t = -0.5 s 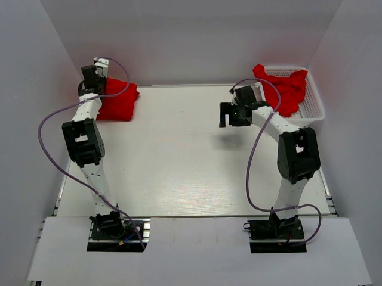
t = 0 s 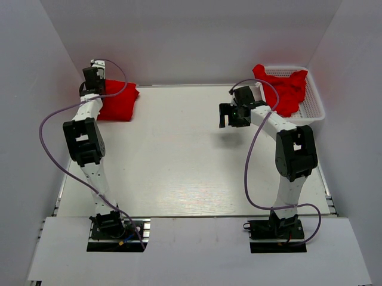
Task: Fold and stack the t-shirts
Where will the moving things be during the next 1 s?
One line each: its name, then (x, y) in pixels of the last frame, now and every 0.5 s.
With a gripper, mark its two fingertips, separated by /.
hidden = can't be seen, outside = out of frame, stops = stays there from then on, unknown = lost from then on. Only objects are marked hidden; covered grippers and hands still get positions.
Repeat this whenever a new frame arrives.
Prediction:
robot's left gripper: (96, 91)/(96, 91) (82, 97)/(100, 96) (97, 97)/(114, 96)

